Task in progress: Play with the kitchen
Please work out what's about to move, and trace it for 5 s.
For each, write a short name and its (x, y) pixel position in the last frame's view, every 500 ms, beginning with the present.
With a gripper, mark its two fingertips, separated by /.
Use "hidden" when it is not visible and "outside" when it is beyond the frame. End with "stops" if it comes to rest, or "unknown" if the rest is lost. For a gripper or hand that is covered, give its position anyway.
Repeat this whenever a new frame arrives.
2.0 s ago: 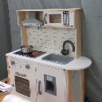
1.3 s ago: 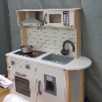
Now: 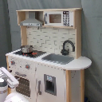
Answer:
gripper: (12, 71)/(19, 77) (14, 70)/(20, 76) (17, 68)/(23, 75) (19, 67)/(25, 74) (20, 65)/(25, 72) (23, 64)/(28, 72) (25, 63)/(29, 71) (27, 67)/(27, 67) stops

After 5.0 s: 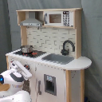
gripper: (27, 67)/(27, 67) (28, 68)/(28, 68) (28, 68)/(28, 68) (28, 68)/(28, 68) (28, 68)/(28, 68) (27, 68)/(31, 68) (25, 67)/(32, 69) (22, 68)/(29, 71) (18, 68)/(24, 71) (16, 68)/(23, 73) (15, 69)/(21, 75)

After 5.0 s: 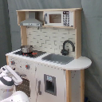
gripper: (15, 69)/(21, 75) (15, 69)/(21, 76) (15, 68)/(20, 76) (15, 69)/(18, 77) (16, 71)/(18, 79) (17, 72)/(19, 81) (20, 72)/(21, 81) (23, 71)/(23, 80) (24, 71)/(24, 79) (23, 76)/(23, 76) (21, 77)/(21, 77)

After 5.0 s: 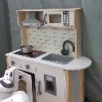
white oven door with window: (21, 88) (20, 89) (18, 89) (17, 89) (16, 90) (14, 90) (13, 90) (14, 90) stops
gripper: (21, 77)/(21, 77) (19, 77)/(19, 77) (17, 78)/(17, 78) (15, 78)/(15, 78) (14, 78)/(14, 78) (12, 79)/(12, 79) (9, 79)/(9, 79) (9, 84)/(9, 84) (9, 79)/(10, 88) (5, 72)/(6, 80) (3, 65)/(5, 74)

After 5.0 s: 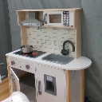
gripper: (3, 65)/(5, 74) (2, 59)/(4, 68) (1, 54)/(3, 63) (0, 51)/(3, 60) (1, 48)/(5, 57) (5, 48)/(8, 57) (8, 48)/(11, 57) (8, 49)/(12, 57) (8, 49)/(11, 57) (9, 51)/(12, 59) (10, 53)/(12, 61)

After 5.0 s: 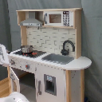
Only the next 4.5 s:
gripper: (10, 53)/(12, 61) (12, 56)/(14, 63) (13, 60)/(14, 66) (14, 63)/(15, 69) (17, 65)/(18, 71) (20, 66)/(22, 71) (22, 67)/(24, 71) (21, 69)/(24, 73) (21, 72)/(24, 76) (21, 76)/(24, 79)

